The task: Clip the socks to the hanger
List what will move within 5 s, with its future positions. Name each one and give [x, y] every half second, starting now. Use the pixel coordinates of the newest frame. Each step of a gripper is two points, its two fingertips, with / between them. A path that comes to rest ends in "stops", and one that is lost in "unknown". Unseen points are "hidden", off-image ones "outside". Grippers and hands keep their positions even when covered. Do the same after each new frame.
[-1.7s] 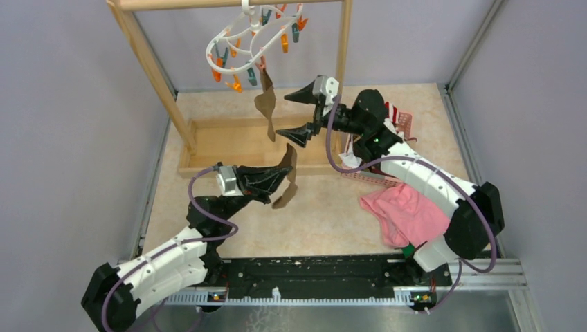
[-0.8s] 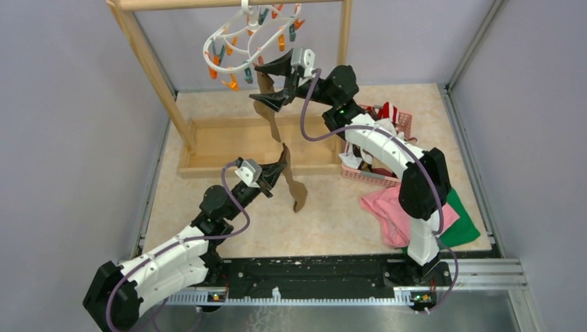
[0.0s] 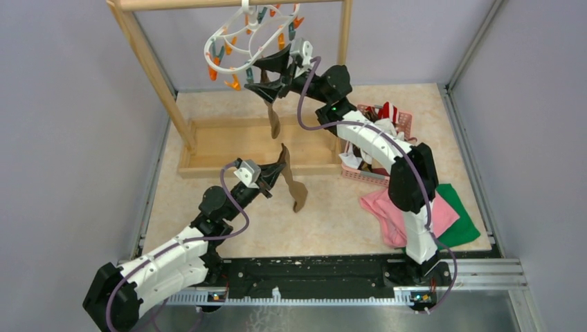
robot's right gripper: [244, 84]/[249, 64] [243, 79]/[248, 61] [242, 81]/[246, 62] [239, 83]/[243, 65] [238, 80]/[243, 64] [238, 74]/[240, 66] [238, 83]/[242, 69] [240, 85]/[246, 67] [237, 84]/[243, 66] stops

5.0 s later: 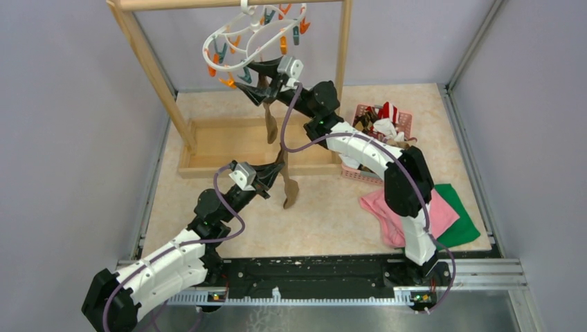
brown sock: [288, 177] [288, 177] [288, 177] [288, 177] [287, 177] [276, 167] [268, 160] [269, 149] [270, 138] [264, 131] [260, 127]
robot's left gripper: [284, 162]/[284, 162] [283, 162]/[283, 162] [283, 162]/[283, 162] [283, 162]/[283, 162] [283, 161]/[283, 161] [269, 148]/[269, 148] [262, 142]/[262, 142] [262, 132]/[262, 132] [264, 119]/[264, 119] [261, 117]/[261, 117] [262, 110]/[262, 110]
robot's right gripper: [233, 82]/[242, 65] [232, 80]/[242, 63] [234, 79]/[243, 63] [235, 77]/[242, 64] [239, 68]/[241, 65] [241, 69]/[243, 66] stops

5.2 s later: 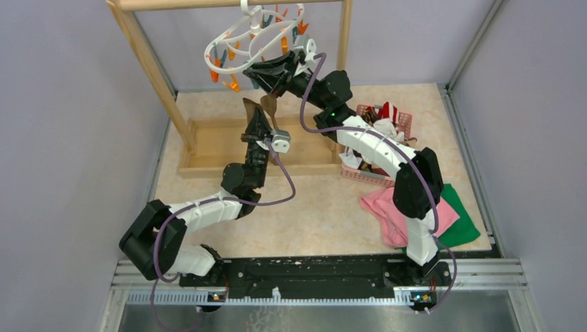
brown sock: [259, 126] [260, 123] [261, 120] stops
robot's left gripper: [260, 106]/[260, 106] [264, 99]/[264, 99] [263, 96]/[263, 96] [265, 95]/[265, 95] [266, 93]/[266, 93] [265, 91]/[265, 91] [264, 89]/[264, 89] [261, 88]/[261, 88] [260, 89]/[260, 89] [249, 92]/[271, 96] [253, 127]/[282, 142]
robot's right gripper: [243, 71]/[244, 68] [242, 72]/[243, 68] [242, 72]/[243, 68] [242, 72]/[243, 69] [242, 72]/[243, 69] [242, 72]/[244, 69] [243, 71]/[244, 68] [243, 71]/[244, 68] [241, 77]/[247, 65] [243, 93]/[255, 69] [257, 125]/[268, 97]

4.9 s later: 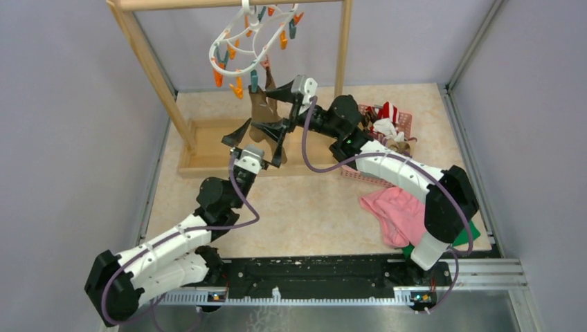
brown sock: [263, 120] [250, 105] [254, 116] [257, 112] stops
tan and maroon sock with purple stripes: [381, 143] hidden hidden hidden hidden [381, 143] [384, 141] [379, 139] [355, 137] [320, 147] [313, 146]
robot's left gripper: [252, 118]/[282, 132] [249, 149]/[276, 162] [259, 154]/[278, 164] [260, 164]/[272, 169] [268, 171]/[278, 167] [273, 171]/[283, 167] [277, 171]/[283, 170] [281, 167]/[285, 177] [296, 168]/[300, 184] [296, 161]/[301, 172] [295, 157]/[302, 165]
robot's right gripper: [253, 121]/[263, 92] [282, 121]/[299, 93] [309, 123]/[330, 104] [344, 121]/[368, 117] [370, 134]/[390, 139] [378, 147]/[393, 153] [390, 145]/[392, 146] [390, 130]/[391, 130] [359, 133]/[360, 133] [328, 142]/[328, 142] [322, 141]/[323, 141]

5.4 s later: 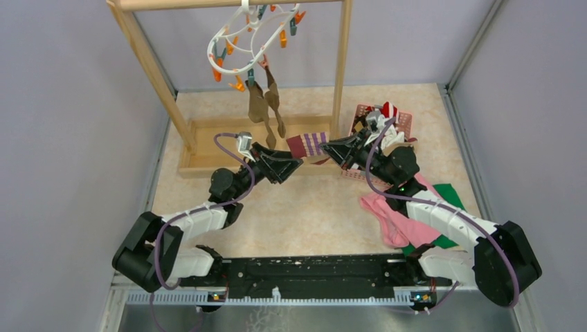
tan and maroon sock with purple stripes: [310, 147] [302, 157] [288, 173] [282, 184] [289, 189] [293, 191] [292, 193] [290, 193] [294, 192] [301, 185] [305, 182]
robot's left gripper: [297, 153]/[302, 159] [300, 151]/[300, 151] [291, 154]/[291, 154] [288, 174]/[288, 174] [288, 185]/[288, 185] [273, 189]/[273, 189] [266, 181]/[266, 181] [268, 178]/[268, 178] [267, 161]/[280, 181] [272, 168]/[291, 192] [262, 164]/[280, 184]
robot's right gripper: [320, 143]/[321, 142] [320, 143]/[321, 143] [316, 154]/[326, 144] [307, 164]/[315, 143] [296, 188]/[293, 161] [282, 193]/[274, 167] [277, 193]/[270, 171] [273, 178]/[273, 178] [287, 161]/[287, 161] [297, 159]/[297, 158] [300, 160]/[300, 159]

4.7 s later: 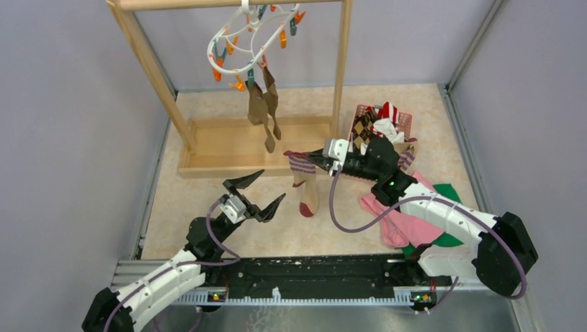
tan and maroon sock with purple stripes: [304, 182] [303, 185] [299, 190] [297, 191] [296, 191] [296, 191] [296, 191] [296, 191] [294, 186] [288, 180] [278, 181]
robot's left gripper: [265, 171]/[285, 192] [272, 169]/[284, 186] [277, 173]/[285, 187] [276, 169]/[284, 181] [280, 166]/[285, 174] [280, 166]/[285, 176] [280, 167]/[285, 176] [283, 172]/[283, 173] [280, 162]/[280, 162] [281, 163]/[281, 163] [274, 160]/[274, 160]
robot's right gripper: [301, 154]/[301, 154] [298, 165]/[298, 164] [293, 168]/[293, 167] [292, 168]/[292, 168] [290, 170]/[290, 169] [290, 169]/[290, 169] [290, 168]/[290, 167] [291, 168]/[290, 167] [293, 161]/[296, 143] [283, 149]/[286, 142] [271, 154]/[275, 144]

